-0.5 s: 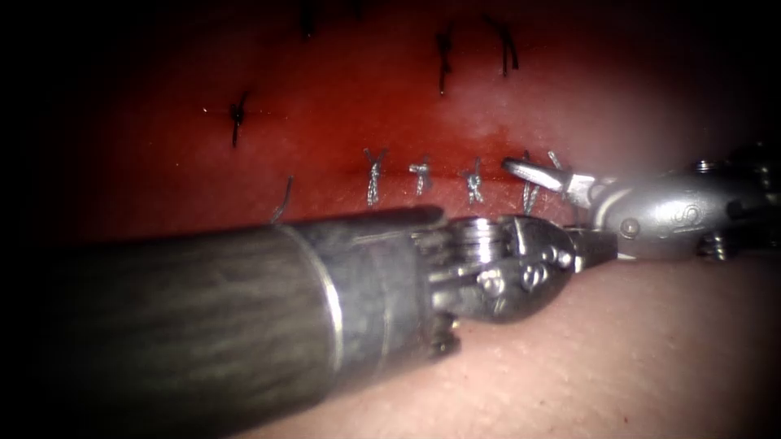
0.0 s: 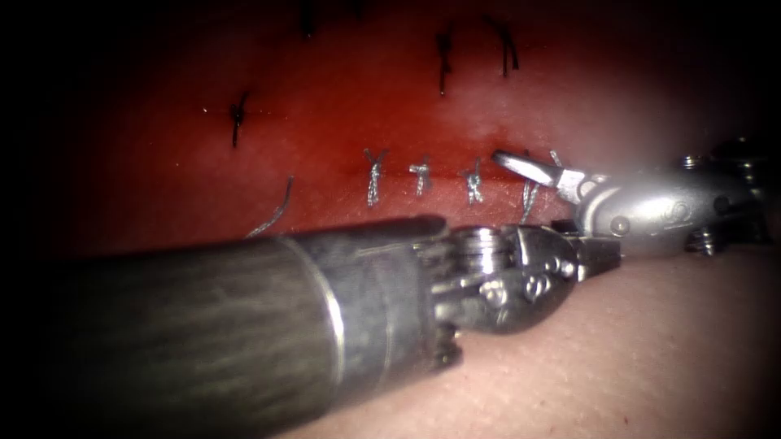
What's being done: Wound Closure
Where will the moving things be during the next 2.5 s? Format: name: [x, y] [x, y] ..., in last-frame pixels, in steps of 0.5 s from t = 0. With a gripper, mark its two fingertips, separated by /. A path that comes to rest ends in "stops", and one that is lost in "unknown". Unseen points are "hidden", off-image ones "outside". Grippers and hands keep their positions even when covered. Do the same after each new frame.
left gripper: [635, 248]/[635, 257] [540, 270]/[547, 312] [446, 292]/[460, 367] [373, 273]/[390, 368] [333, 192]/[347, 286] [292, 111]/[304, 205]
right gripper: [495, 156]/[508, 230] [526, 152]/[526, 232] [557, 148]/[544, 234] [587, 140]/[571, 232] [615, 129]/[610, 225] [642, 117]/[650, 217]

